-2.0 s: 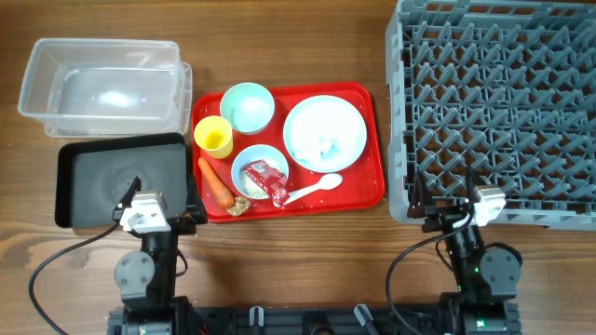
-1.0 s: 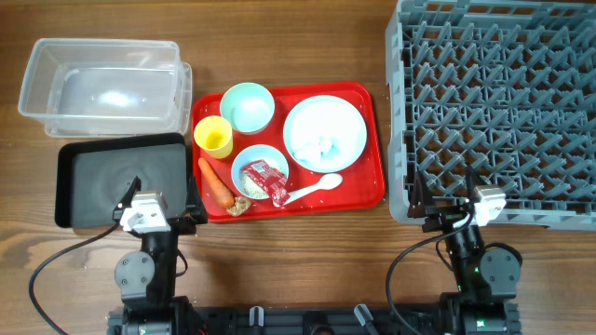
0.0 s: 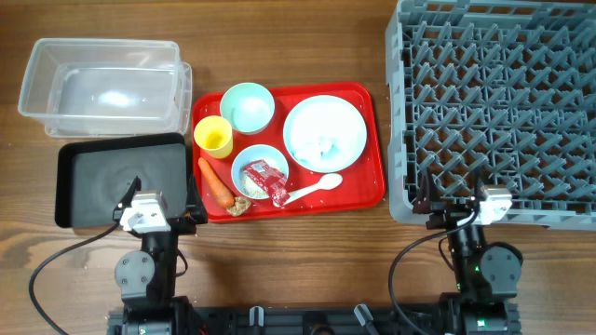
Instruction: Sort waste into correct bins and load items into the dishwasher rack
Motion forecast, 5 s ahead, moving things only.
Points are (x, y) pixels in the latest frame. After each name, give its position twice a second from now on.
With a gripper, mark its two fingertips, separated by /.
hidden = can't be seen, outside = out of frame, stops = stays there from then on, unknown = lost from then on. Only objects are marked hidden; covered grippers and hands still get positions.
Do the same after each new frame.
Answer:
red snack wrapper: (267, 181) (267, 181) (267, 181) (267, 181) (267, 181) (268, 181) (269, 181) (267, 177) (258, 167) (205, 96) (156, 76)
robot's left gripper: (140, 179)/(191, 176) (142, 171)/(190, 166) (168, 138)/(214, 133) (235, 146)/(279, 153) (242, 170)/(283, 159) (252, 181)/(275, 171) (256, 178)/(273, 171) (254, 182)/(275, 174) (265, 174)/(265, 174) (174, 76)/(174, 76) (115, 62)/(134, 46)
robot's right gripper: (427, 169)/(475, 168) (435, 133)/(486, 135) (426, 103)/(477, 103) (423, 98)/(474, 96) stops

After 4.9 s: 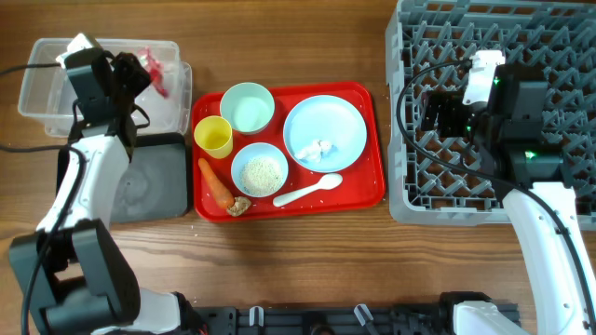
red snack wrapper: (155, 73) (161, 87) (165, 96) (165, 96) (165, 96) (165, 96) (164, 97) (162, 98) hidden hidden (170, 101)
crumpled white napkin: (315, 150) (315, 150) (315, 150) hidden hidden hidden hidden (161, 102) hidden hidden (176, 81)
robot's left gripper: (118, 68)/(134, 54) (193, 66)/(215, 56) (292, 116)/(318, 121) (311, 140)/(328, 149) (316, 131)/(316, 132) (187, 45)/(188, 45) (119, 61)/(146, 53) (163, 89)/(188, 83) (204, 121)/(220, 119) (227, 131)/(240, 130) (227, 131)/(227, 131)

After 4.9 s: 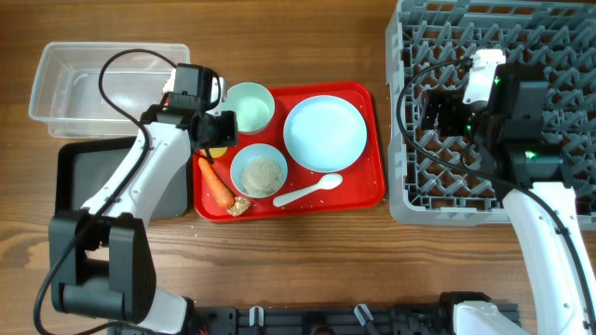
yellow cup: (212, 138) (213, 122) (262, 76) (300, 56) (325, 74) (336, 83) (337, 82) (335, 74) (347, 64) (413, 58) (510, 88)
robot's left gripper: (227, 132)/(228, 132) (222, 114)/(222, 114) (245, 55)/(245, 55) (295, 57)/(295, 57) (314, 78)/(314, 78) (322, 84)/(322, 84) (322, 84)/(322, 84) (321, 83)/(322, 85) (282, 61)/(285, 62) (225, 72)/(231, 71) (217, 72)/(222, 71)
robot's right gripper: (424, 95)/(474, 93) (424, 95)/(474, 93) (422, 62)/(473, 59) (358, 92)/(374, 55) (351, 108)/(355, 65) (341, 113)/(343, 66) (336, 109)/(337, 72) (337, 106)/(337, 76) (337, 74)/(350, 55) (393, 64)/(416, 61) (513, 93)/(541, 108)

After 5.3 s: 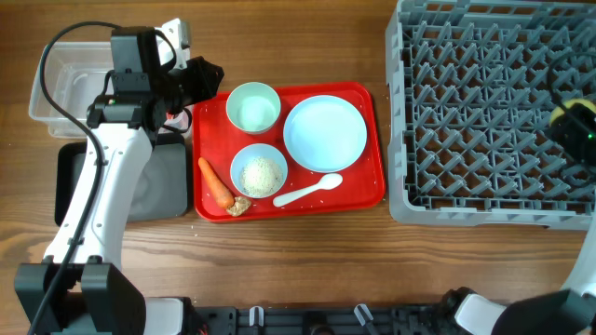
yellow cup: (573, 117) (562, 138) (556, 152) stops
light blue plate: (325, 134) (325, 134) (325, 134) (325, 134) (324, 134) (320, 134) (317, 135) (324, 118) (371, 64) hidden hidden
robot's left gripper: (217, 72)/(222, 71) (217, 72)/(222, 71) (216, 73)/(223, 72) (205, 92)/(225, 86) (195, 105)/(222, 96) stops
robot's right gripper: (558, 121)/(584, 141) (546, 140)/(578, 169) (542, 99)/(572, 130) (422, 52)/(457, 57) (334, 95)/(370, 90) (344, 135)/(372, 135) (353, 140)/(358, 141) (363, 123)/(364, 123) (409, 50)/(409, 50) outside outside

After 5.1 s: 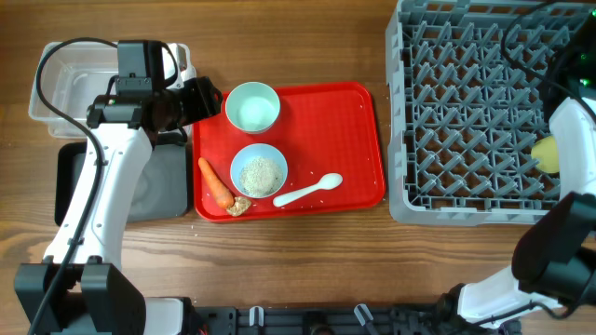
mint green bowl: (253, 108) (253, 108) (253, 108) (253, 108) (253, 108) (253, 108) (254, 112) (266, 106) (324, 85) (426, 78) (527, 70)
robot's left gripper: (193, 105)/(221, 96) (194, 105)/(220, 96) (194, 107)/(220, 98) (193, 107)/(221, 98) (185, 112)/(216, 102) (165, 122)/(206, 108) stops
robot's right gripper: outside outside (589, 50)/outside (509, 35)/(560, 21) (321, 47)/(352, 29) (277, 89)/(294, 83) (271, 110)/(281, 108) (280, 108)/(281, 108) (363, 31)/(363, 31) (544, 13)/(544, 13) (594, 42)/(594, 41)

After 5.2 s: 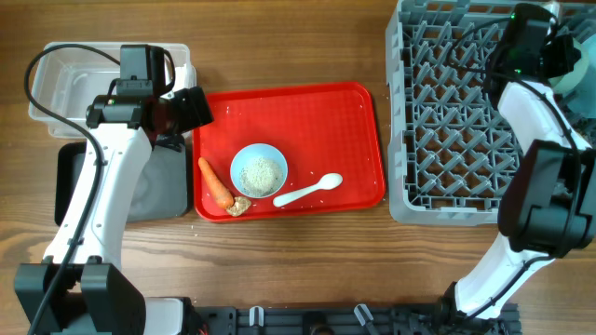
mint green bowl: (568, 67) (556, 65) (527, 61) (520, 59) (515, 57) stops
blue bowl with rice: (260, 171) (260, 171) (260, 171) (260, 171) (260, 171) (261, 171) (254, 167) (235, 158) (215, 150) (174, 151) (146, 153)
robot's left gripper: (165, 123)/(206, 109) (165, 123)/(206, 109) (166, 123)/(207, 109) (186, 124)/(228, 109) (251, 139)/(295, 140) (281, 161)/(300, 163) (289, 163)/(290, 164) (282, 163)/(282, 163) (251, 147)/(251, 147) (188, 135)/(188, 135) (150, 128)/(150, 128)
robot's right gripper: (579, 53)/(580, 53) (566, 52)/(573, 50) (517, 44)/(545, 37) (464, 43)/(499, 39) (410, 54)/(440, 51) stops

